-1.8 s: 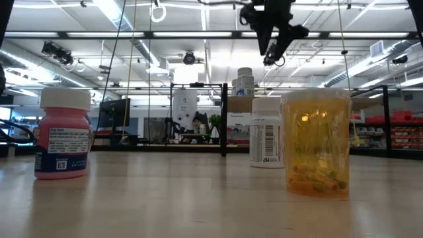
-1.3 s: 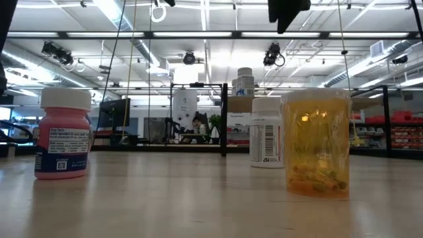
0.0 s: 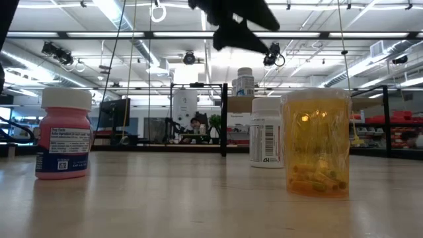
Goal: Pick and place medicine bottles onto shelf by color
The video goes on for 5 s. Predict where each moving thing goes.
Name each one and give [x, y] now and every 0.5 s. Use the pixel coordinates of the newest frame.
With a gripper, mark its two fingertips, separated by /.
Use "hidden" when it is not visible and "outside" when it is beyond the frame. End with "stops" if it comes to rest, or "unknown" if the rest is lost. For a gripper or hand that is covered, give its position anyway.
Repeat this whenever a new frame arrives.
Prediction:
white medicine bottle with barcode: [268, 132] [268, 132] [269, 126] [275, 95] [277, 56] [265, 0] [262, 0] hidden hidden hidden hidden
robot's left gripper: [263, 52]/[272, 31] [266, 96]/[275, 83] [261, 112]/[271, 108] [262, 112]/[268, 109] [267, 34]/[274, 23] outside outside outside outside outside outside

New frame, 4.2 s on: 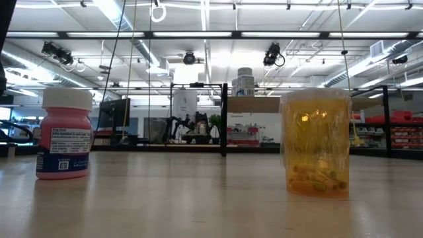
white medicine bottle with barcode: hidden hidden hidden hidden [260, 3] [254, 25] [257, 46] [263, 60] [263, 70] [263, 80] [263, 84]
robot's right gripper: outside outside outside outside outside/[260, 2] [247, 31]/[261, 35] [250, 42]/[263, 49] [256, 65]/[267, 70] [257, 76]/[266, 81] [255, 84]/[263, 88] [256, 91]/[266, 95]

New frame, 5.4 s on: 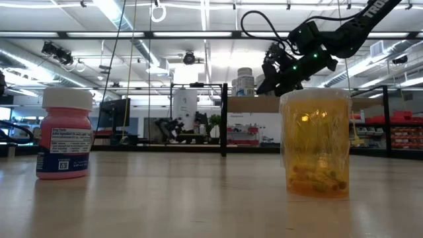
robot's right gripper: [258, 94]/[267, 98] [257, 98]/[267, 102] [258, 96]/[268, 100] [257, 94]/[268, 99] [256, 87]/[266, 92] [262, 64]/[272, 70] [282, 69]/[293, 75] [279, 92]/[291, 96] [273, 89]/[285, 94] [273, 88]/[284, 93] [270, 85]/[280, 92]

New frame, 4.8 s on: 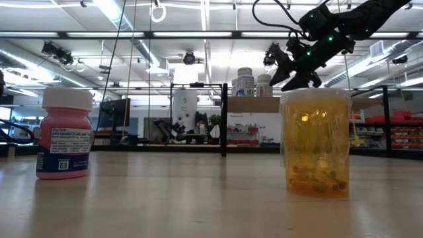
robot's left gripper: outside outside outside [161, 15]/[167, 4] outside outside stops
robot's right gripper: [271, 85]/[282, 90] [275, 83]/[285, 90] [289, 49]/[301, 60] [316, 24]/[332, 41] [384, 24]/[415, 37] outside outside outside outside outside outside

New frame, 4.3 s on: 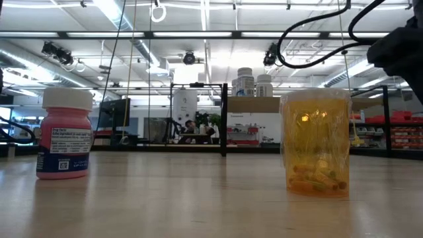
amber pill bottle: hidden hidden hidden hidden hidden hidden hidden [321, 79] [308, 76] [286, 71] [281, 77]
robot's right gripper: outside outside outside outside outside outside outside [332, 82]/[359, 89] [297, 71]/[317, 76] [280, 63]/[298, 69] [275, 69]/[292, 76]

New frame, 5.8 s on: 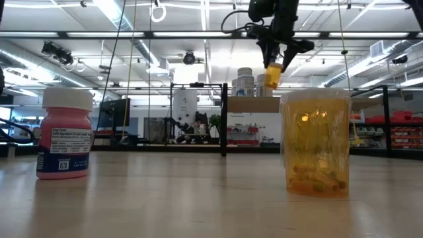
amber pill bottle: [273, 76] [276, 77] [277, 79] [277, 79] [276, 79] [275, 83] stops
robot's left gripper: outside outside outside outside outside outside outside outside outside outside [154, 13]/[152, 0]
robot's right gripper: [267, 68]/[282, 72] [269, 71]/[285, 74] [271, 73]/[286, 76] [270, 73]/[286, 76] [269, 72]/[286, 75] [267, 77]/[283, 79] [268, 77]/[284, 79] [267, 77]/[285, 79] [263, 73]/[281, 77] [262, 50]/[281, 56] [260, 14]/[281, 25]

